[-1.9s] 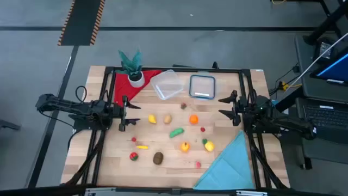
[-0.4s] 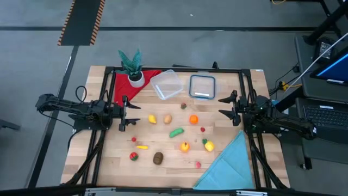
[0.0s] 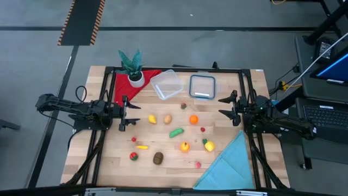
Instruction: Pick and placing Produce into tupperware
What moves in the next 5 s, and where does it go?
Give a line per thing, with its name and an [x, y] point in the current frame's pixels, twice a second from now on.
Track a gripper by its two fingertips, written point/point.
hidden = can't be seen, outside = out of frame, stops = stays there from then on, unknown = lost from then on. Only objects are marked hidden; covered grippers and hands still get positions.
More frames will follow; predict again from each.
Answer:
robot's left gripper: [141, 109]/[141, 119] [141, 109]/[141, 119] [141, 109]/[141, 119] [141, 109]/[141, 119] [141, 109]/[141, 119] [141, 109]/[141, 119] [141, 109]/[141, 119] [141, 109]/[141, 119] [141, 108]/[141, 118] [141, 103]/[141, 113] [144, 101]/[145, 111]
robot's right gripper: [219, 110]/[218, 101] [219, 110]/[218, 101] [219, 110]/[218, 101] [219, 110]/[218, 101] [219, 110]/[218, 101] [219, 110]/[218, 101] [219, 110]/[218, 101] [219, 110]/[218, 101] [219, 110]/[218, 101] [219, 108]/[219, 99] [219, 103]/[219, 95]

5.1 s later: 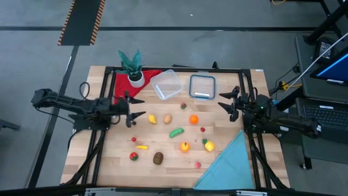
robot's left gripper: [146, 102]/[147, 112] [149, 102]/[151, 111] [147, 103]/[148, 112] [147, 100]/[148, 110] [151, 105]/[150, 115] [156, 111]/[153, 120] [153, 115]/[148, 122] [156, 116]/[150, 122] [155, 117]/[149, 124] stops
robot's right gripper: [218, 102]/[219, 94] [213, 96]/[214, 87] [203, 97]/[205, 90] stops

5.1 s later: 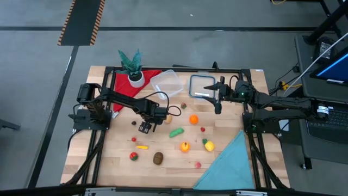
yellow toy lemon: hidden hidden hidden hidden hidden [153, 117] hidden [154, 101] [154, 104] [155, 99] [158, 93]
robot's left gripper: [153, 116]/[150, 124] [152, 116]/[148, 124] [149, 116]/[146, 124] [150, 116]/[148, 124] [149, 116]/[149, 123] [150, 115]/[150, 122] [153, 105]/[154, 112] [158, 96]/[159, 104] [159, 101]/[158, 109] [158, 94]/[159, 101] [162, 89]/[163, 96]
robot's right gripper: [202, 97]/[204, 88] [202, 97]/[204, 88] [202, 97]/[204, 88] [202, 97]/[204, 88] [202, 97]/[204, 88] [202, 97]/[204, 88] [202, 97]/[204, 88] [202, 98]/[204, 90] [202, 110]/[201, 101] [194, 103]/[195, 95] [192, 93]/[195, 85]

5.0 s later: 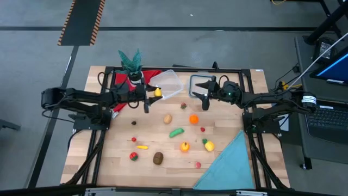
yellow toy lemon: [158, 93] [166, 88] [165, 76] [164, 74] [164, 74] hidden hidden hidden hidden hidden hidden
robot's left gripper: [162, 89]/[163, 96] [170, 83]/[172, 90] [167, 69]/[171, 74] [165, 73]/[168, 79] [165, 74]/[168, 80] [164, 78]/[167, 83] [163, 79]/[166, 85] [163, 79]/[165, 85] [163, 78]/[166, 84] [164, 77]/[166, 84] [169, 78]/[170, 86]

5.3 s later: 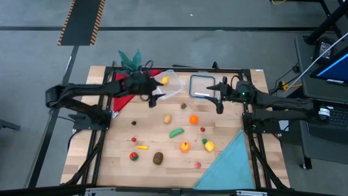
robot's left gripper: [164, 86]/[165, 95] [154, 102]/[154, 112] [153, 112]/[151, 122] [153, 116]/[151, 125] stops
robot's right gripper: [205, 98]/[207, 89] [210, 109]/[210, 100] [211, 115]/[211, 106] [211, 115]/[211, 106] [210, 114]/[211, 106] [212, 119]/[214, 112] [211, 130]/[214, 123] [205, 132]/[208, 126] [202, 131]/[205, 125] stops

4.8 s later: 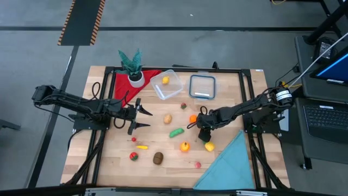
small red toy berry: hidden hidden hidden [202, 107] [201, 109] [200, 111] [189, 110] [176, 108] [164, 107] [160, 108] [158, 108]
robot's left gripper: [153, 116]/[151, 125] [153, 116]/[151, 125] [153, 115]/[151, 125] [153, 112]/[152, 122] [153, 106]/[153, 116] [157, 104]/[158, 112] [162, 104]/[163, 111] stops
robot's right gripper: [202, 131]/[205, 125] [203, 129]/[204, 126] [202, 124]/[203, 122] [201, 110]/[202, 108] [199, 112]/[199, 109] [199, 114]/[199, 111] [188, 113]/[187, 110] [173, 111]/[172, 108] [165, 110]/[164, 107] [159, 111]/[158, 107] [159, 110]/[158, 107]

